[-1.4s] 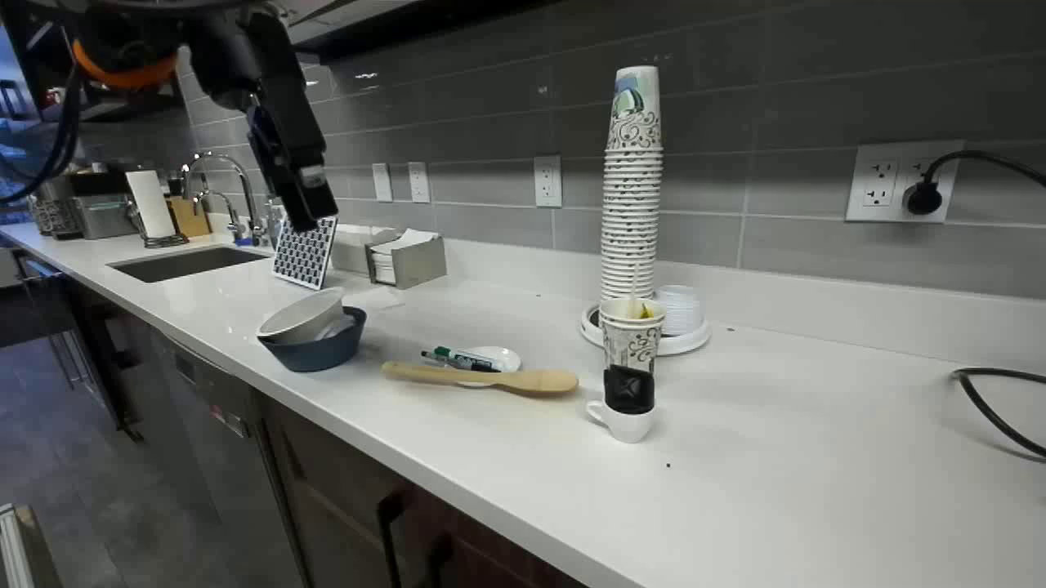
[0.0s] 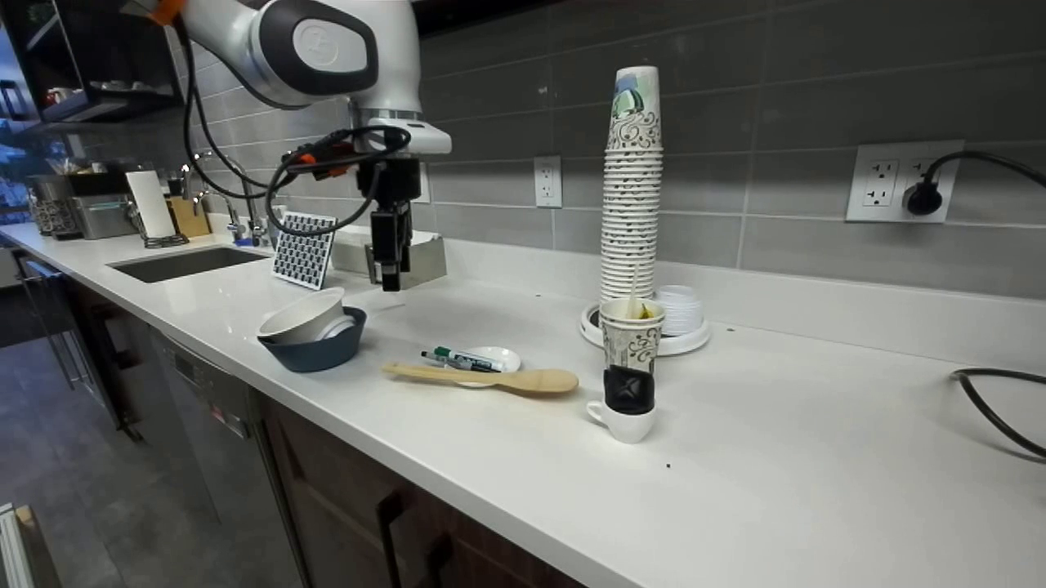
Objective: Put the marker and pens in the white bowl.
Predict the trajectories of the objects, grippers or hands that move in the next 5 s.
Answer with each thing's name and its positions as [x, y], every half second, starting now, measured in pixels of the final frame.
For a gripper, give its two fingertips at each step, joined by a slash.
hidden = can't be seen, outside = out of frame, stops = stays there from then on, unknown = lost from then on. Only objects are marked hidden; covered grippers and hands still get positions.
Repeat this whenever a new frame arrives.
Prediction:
green and white marker: [467, 359] [467, 359] [467, 359] [467, 359] [468, 359] [469, 356] [470, 337] [470, 318] [429, 269] [352, 219] [299, 212]
black pen: [459, 363] [459, 363] [459, 363] [459, 363] [459, 363] [460, 360] [463, 344] [466, 329] [427, 284] [354, 238] [299, 233]
gripper: [392, 291]/[403, 274] [402, 303]/[421, 282] [445, 343]/[472, 315] [455, 362]/[480, 338] [458, 371]/[481, 349] [459, 374]/[476, 358] [468, 368]/[472, 364] [472, 358]/[477, 354] [436, 293]/[439, 289] [345, 242]/[346, 239] [322, 233]/[321, 230]

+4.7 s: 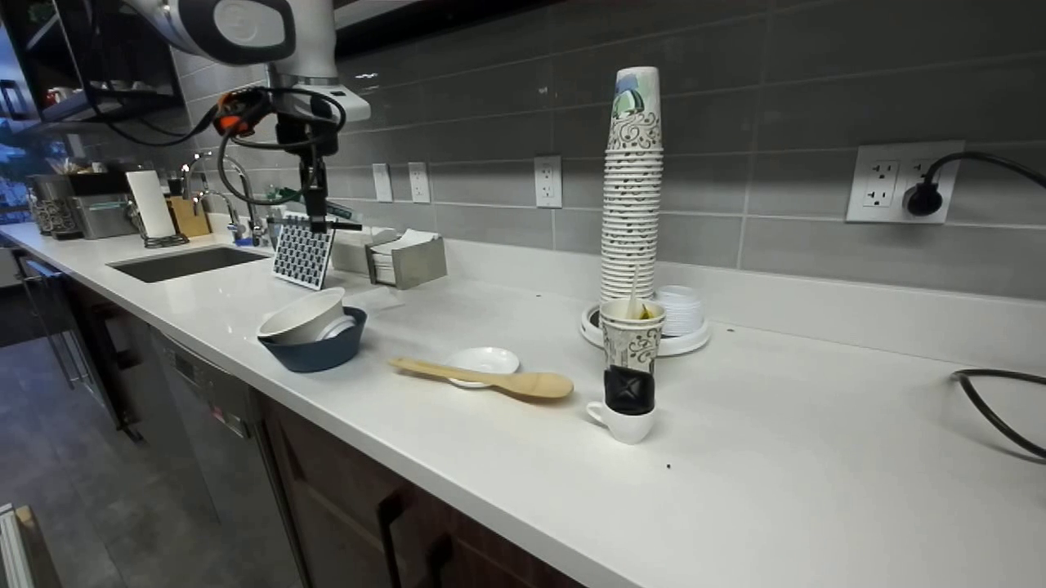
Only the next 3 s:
green and white marker: [317, 204] [283, 220] [248, 235] [268, 263] [285, 293] [285, 322] [281, 328]
black pen: [320, 224] [280, 240] [240, 256] [260, 283] [277, 308] [277, 325] [275, 330]
gripper: [321, 234]/[320, 231] [306, 242]/[305, 239] [247, 265]/[245, 263] [269, 297]/[268, 294] [285, 315]/[284, 313] [293, 319]/[288, 310] [300, 293]/[288, 278]

